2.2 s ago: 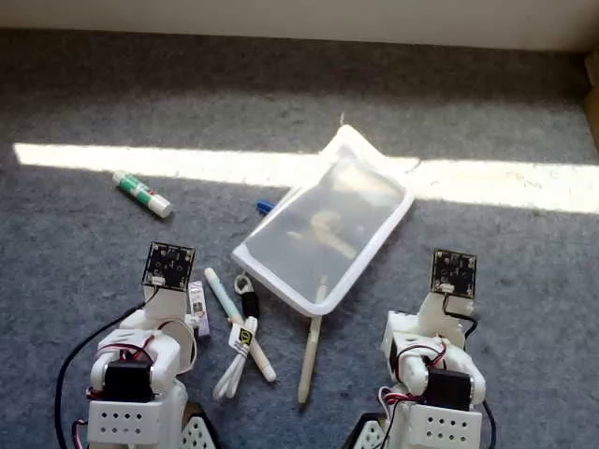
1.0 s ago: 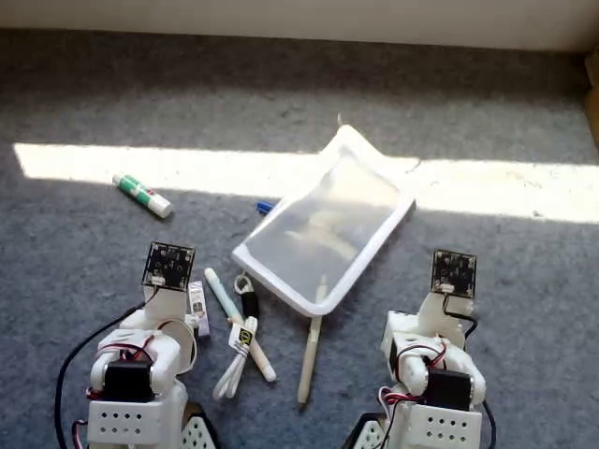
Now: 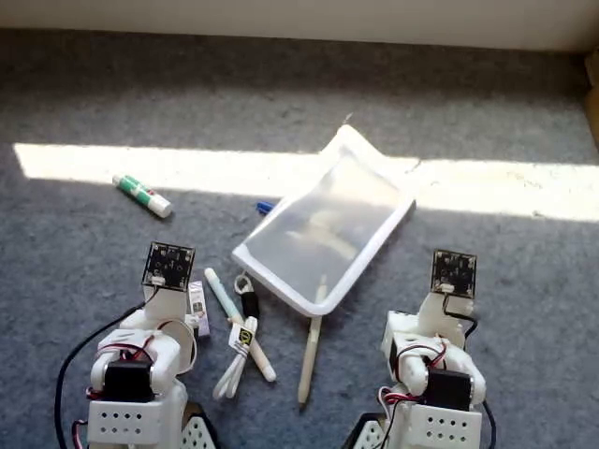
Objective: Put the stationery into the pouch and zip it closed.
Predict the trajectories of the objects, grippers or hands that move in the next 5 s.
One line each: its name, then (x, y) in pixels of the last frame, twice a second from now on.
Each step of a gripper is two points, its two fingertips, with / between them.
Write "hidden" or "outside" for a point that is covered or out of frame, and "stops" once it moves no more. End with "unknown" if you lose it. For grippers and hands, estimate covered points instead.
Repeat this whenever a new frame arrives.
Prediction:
left gripper: (171, 316)/(179, 317) (159, 313)/(167, 314) (137, 311)/(144, 311) stops
right gripper: (412, 320)/(419, 321) (410, 318)/(417, 319) (413, 273)/(419, 272) (393, 247)/(399, 246) (320, 265)/(329, 262) (263, 300)/(281, 292) (239, 309)/(267, 296) (239, 310)/(266, 297) (243, 306)/(260, 299) (247, 298)/(259, 292) (251, 286)/(262, 281)

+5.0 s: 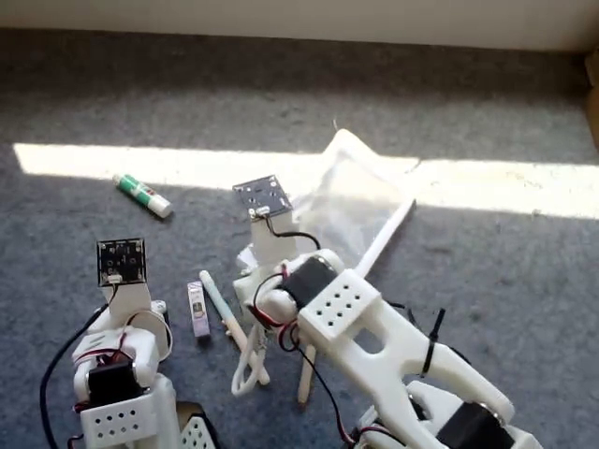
white mesh zipper pouch: (328, 220) (340, 216) (348, 214) (350, 214) (353, 213) (356, 211) (357, 211) (357, 211) (354, 210) (345, 206) (335, 202)
left gripper: (135, 309)/(142, 309) (133, 284)/(153, 285) (179, 259)/(226, 266) (219, 252)/(269, 270) (243, 245)/(288, 265) (250, 242)/(290, 261) (257, 241)/(293, 262) (265, 242)/(296, 268) (268, 239)/(289, 256) (267, 237)/(274, 241) (264, 238)/(271, 241)
right gripper: (251, 286)/(262, 281) (273, 271)/(288, 265) (287, 274)/(305, 268) (292, 273)/(311, 265) (297, 271)/(316, 264) (299, 269)/(318, 262) (296, 271)/(315, 265) (296, 272)/(314, 265) (295, 273)/(314, 265) (312, 269)/(331, 262) (354, 255)/(373, 250)

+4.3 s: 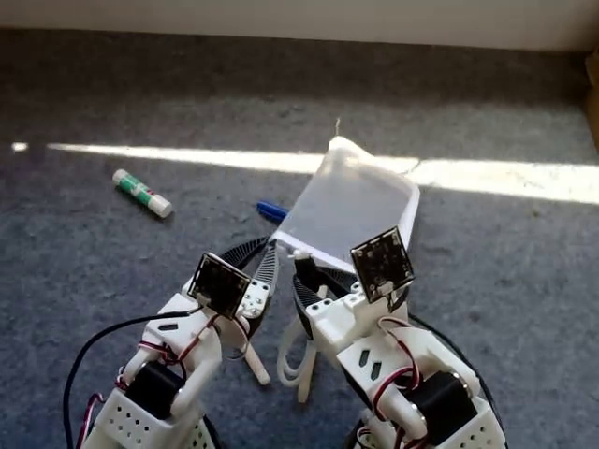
white mesh zipper pouch: (349, 208) (339, 203) (330, 199) (325, 197) (329, 197) (321, 200) (314, 203) (314, 207) (311, 215) (287, 215) (254, 212)
left gripper: (269, 237)/(275, 240) (265, 238)/(272, 241) (262, 239)/(269, 241) (258, 238)/(270, 242) (252, 236)/(277, 245) (248, 233)/(282, 246) (244, 232)/(279, 244) (240, 233)/(270, 251) (239, 233)/(254, 249) (220, 221)/(227, 237) (189, 213)/(196, 228)
right gripper: (295, 274)/(314, 267) (337, 261)/(356, 255) (379, 247)/(398, 244) (404, 240)/(422, 237) (402, 241)/(420, 239) (378, 249)/(397, 244) (363, 256)/(383, 249) (364, 262)/(388, 254) (354, 270)/(381, 260) (353, 271)/(392, 251) (358, 266)/(406, 242)

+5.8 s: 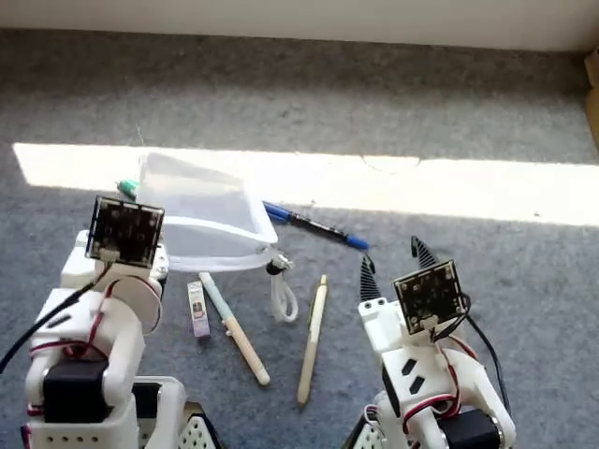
white mesh zipper pouch: (202, 212) (203, 192) (209, 185) (211, 188) (212, 190) stops
blue and black marker: (313, 225) (313, 225) (313, 225) (313, 225) (313, 225) (312, 227) (313, 230) (314, 232) (312, 231) (313, 233) (333, 247)
left gripper: (140, 211)/(149, 223) (139, 183)/(147, 191) (144, 175)/(153, 181) (145, 181)/(154, 187) (146, 186)/(154, 191) stops
right gripper: (366, 255)/(414, 237) (363, 259)/(409, 241) (358, 265)/(400, 247) (343, 256)/(383, 239) (330, 248)/(364, 228) (323, 246)/(348, 228) (329, 250)/(343, 237) (357, 269)/(368, 258) (334, 263)/(353, 249) (319, 261)/(342, 246) (343, 273)/(356, 265)

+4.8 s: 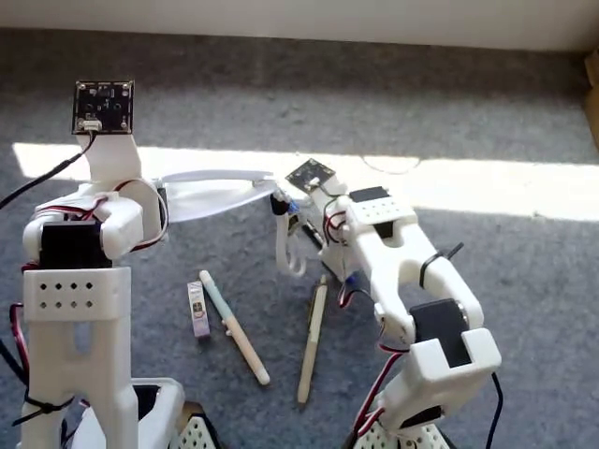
blue and black marker: (319, 243) (354, 253) (361, 254) (361, 254) (361, 254) hidden (360, 257) (359, 256) (347, 242) (318, 222) (275, 197)
right gripper: (330, 268)/(343, 258) (362, 282)/(375, 275) (358, 272)/(377, 262) (345, 256)/(372, 242) (333, 239)/(368, 222) (324, 242)/(359, 223) (336, 239)/(355, 230) (338, 226)/(352, 219) (335, 201)/(353, 197) (315, 176)/(336, 174) (277, 152)/(302, 154)

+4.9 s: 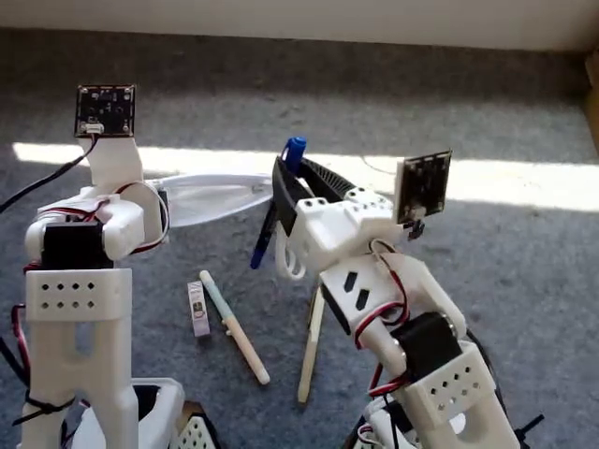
blue and black marker: (276, 203) (258, 178) (233, 164) (219, 179) (205, 208) (204, 215) (195, 201) stops
right gripper: (278, 157)/(301, 158) (260, 140)/(290, 139) (230, 137)/(262, 132) (210, 166)/(232, 157) (194, 210)/(207, 196) (196, 222)/(208, 207) (204, 219)/(221, 199) (247, 208)/(268, 192) (287, 232)/(311, 225) (304, 267)/(333, 267) (309, 290)/(333, 292)

